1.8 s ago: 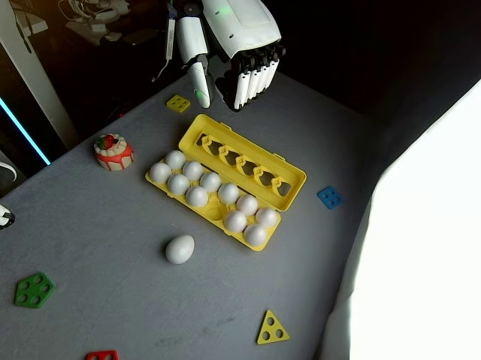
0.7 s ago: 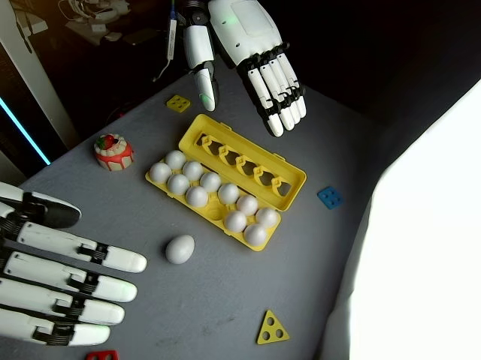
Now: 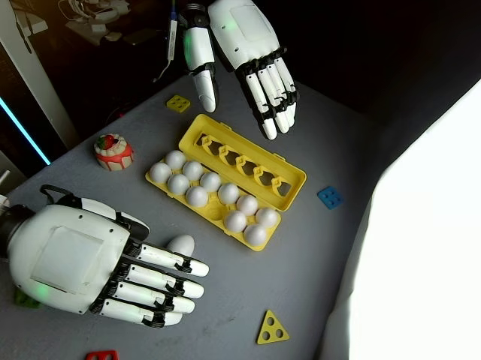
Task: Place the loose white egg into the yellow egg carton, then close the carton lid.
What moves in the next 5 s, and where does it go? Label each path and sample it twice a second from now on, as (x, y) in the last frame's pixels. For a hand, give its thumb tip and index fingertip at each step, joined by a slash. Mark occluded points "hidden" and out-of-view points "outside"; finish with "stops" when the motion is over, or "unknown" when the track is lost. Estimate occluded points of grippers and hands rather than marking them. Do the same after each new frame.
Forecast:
white egg: (180, 249) (180, 249) (180, 249) (180, 249) (180, 249) (180, 249) (183, 241) (197, 210) (204, 202) (211, 201) (215, 202)
left robot hand: (148, 232)/(207, 270) (160, 224)/(214, 255) (165, 226)/(212, 253) (169, 231)/(214, 257) (171, 234)/(214, 258) (171, 235)/(207, 255) (175, 230)/(205, 247) (187, 201)/(221, 216) (194, 194)/(228, 208) (201, 193)/(234, 207) (205, 194)/(238, 208)

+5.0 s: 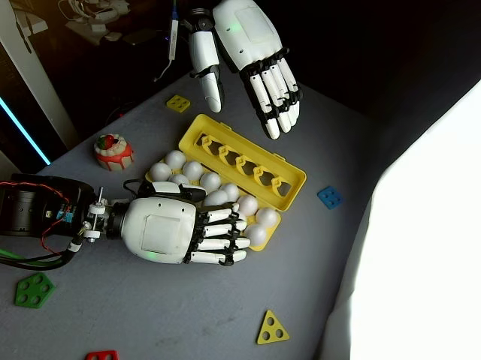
white egg: (215, 202) (215, 205) (216, 209) (216, 209) (216, 209) (216, 209) (216, 209) (216, 209) (214, 210) (209, 214) (205, 217)
yellow egg carton: (226, 183) (226, 183) (226, 183) (226, 183) (226, 183) (226, 183) (226, 183) (226, 183) (224, 184) (220, 187) (216, 190)
left robot hand: (205, 194)/(238, 208) (206, 186)/(248, 214) (207, 178)/(259, 220) (183, 215)/(241, 276) (92, 250)/(147, 327) (27, 256)/(79, 332) (21, 247)/(73, 313) (25, 240)/(77, 303) (27, 236)/(79, 299) stops
right robot hand: (216, 111)/(274, 138) (216, 111)/(274, 138) (216, 111)/(274, 138) (231, 110)/(284, 133) (252, 110)/(290, 130) (253, 118)/(279, 136) (252, 127)/(271, 143) (248, 133)/(266, 149) (244, 139)/(260, 153) (240, 142)/(254, 155) (236, 145)/(249, 157)

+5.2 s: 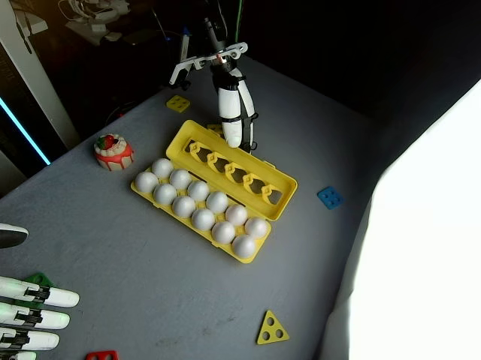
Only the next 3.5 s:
white egg: (203, 219) (192, 229) (187, 233) (187, 233) hidden hidden hidden hidden
yellow egg carton: (214, 191) (206, 204) (199, 212) (196, 217) (194, 220) stops
right robot hand: (234, 146)/(247, 157) (222, 149)/(240, 174) (184, 147)/(213, 182) (142, 144)/(180, 182) (115, 143)/(156, 180) (121, 143)/(164, 181) (135, 143)/(180, 183) (146, 143)/(192, 184)

